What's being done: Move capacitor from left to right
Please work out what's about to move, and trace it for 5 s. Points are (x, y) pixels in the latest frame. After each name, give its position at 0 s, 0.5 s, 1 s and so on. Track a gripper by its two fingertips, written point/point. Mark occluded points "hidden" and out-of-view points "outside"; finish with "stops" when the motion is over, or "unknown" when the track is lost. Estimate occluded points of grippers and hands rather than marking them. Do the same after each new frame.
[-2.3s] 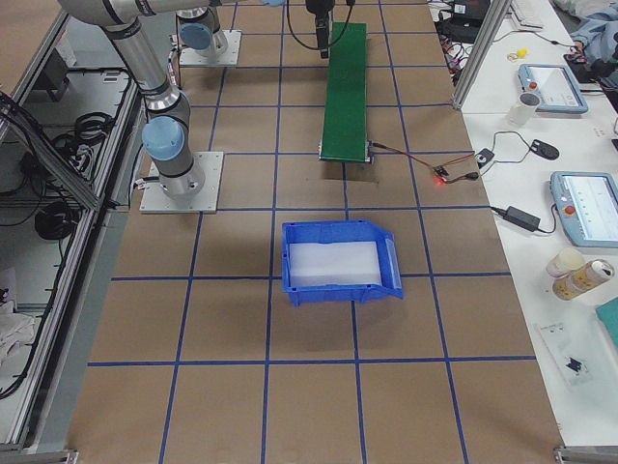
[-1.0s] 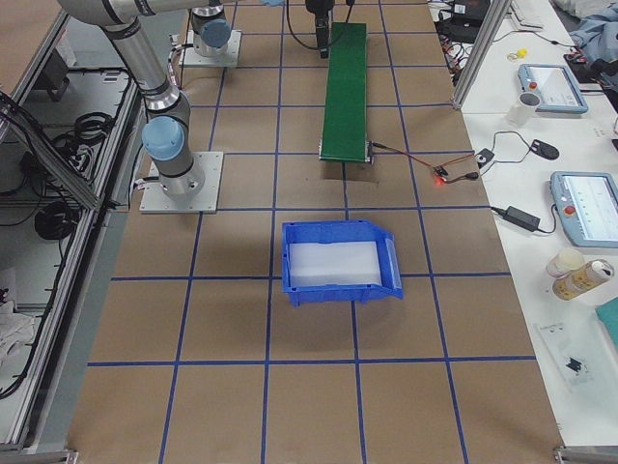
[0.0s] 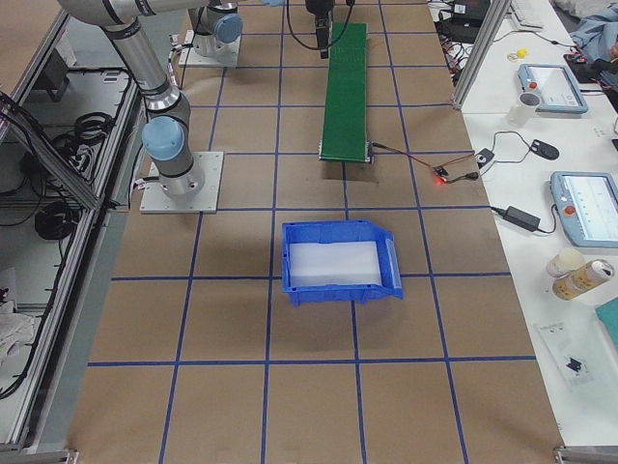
robot's left gripper: outside outside outside outside/(318, 1) outside/(317, 3) outside/(317, 3) outside/(316, 3) outside/(316, 4) outside/(316, 5) outside/(316, 1) outside

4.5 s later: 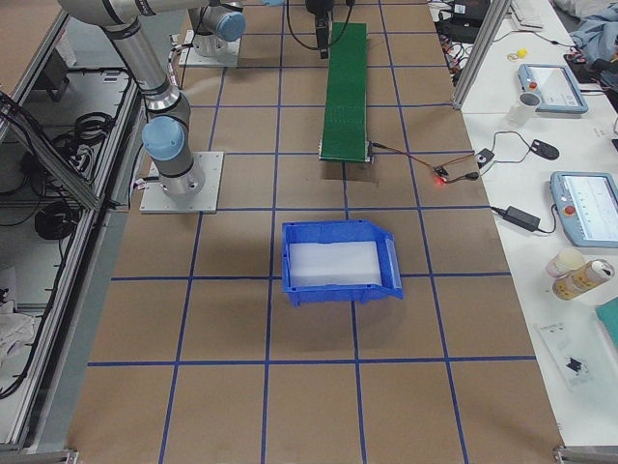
small dark capacitor: hidden hidden hidden hidden (353, 25) (352, 32) (352, 39) hidden hidden hidden hidden
robot's left gripper: outside/(316, 1) outside outside (352, 10)/(353, 14) (352, 25)/(353, 28) (349, 26)/(349, 30) (347, 4)/(348, 14) outside outside stops
robot's right gripper: (326, 41)/(325, 59) (326, 41)/(325, 59) (326, 41)/(325, 59) (326, 41)/(325, 59) (326, 41)/(325, 59) (326, 41)/(325, 59) (327, 44)/(327, 62) (342, 75)/(343, 92) (347, 108)/(348, 126) (343, 114)/(344, 133) (340, 117)/(342, 137)

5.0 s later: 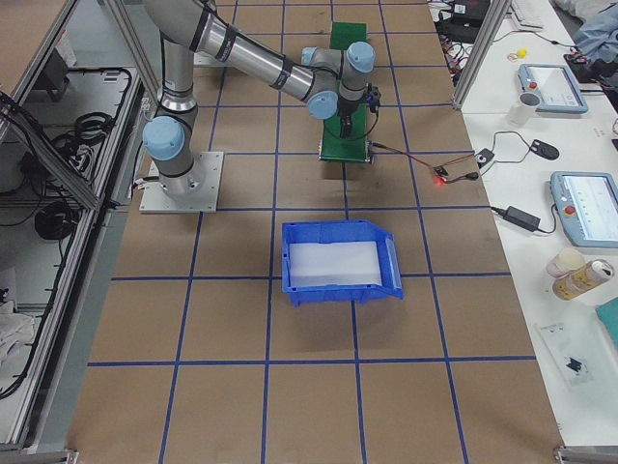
small dark capacitor: hidden hidden hidden hidden hidden hidden (350, 106) (350, 111) (349, 119) (348, 127) (353, 135)
robot's right gripper: (340, 117)/(342, 137) (340, 117)/(342, 138) (341, 116)/(342, 137) (341, 116)/(342, 136) (345, 112)/(346, 132) (342, 104)/(343, 124) (342, 102)/(342, 122) (341, 107)/(342, 126) (344, 115)/(346, 131) (345, 126)/(346, 134) (351, 135)/(352, 142)

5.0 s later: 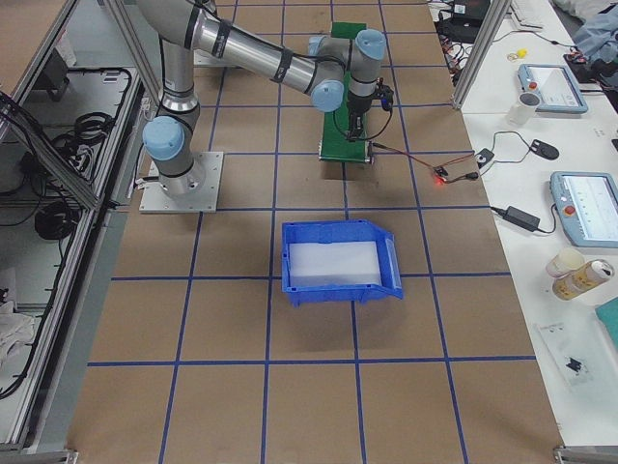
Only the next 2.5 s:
small dark capacitor: (353, 135) (350, 183) (347, 230) (345, 256) (343, 263) (341, 271)
robot's right gripper: (351, 135)/(352, 142) (352, 174)/(355, 182) (342, 234)/(347, 243) (339, 257)/(344, 266) (328, 226)/(338, 247) (325, 138)/(331, 162)

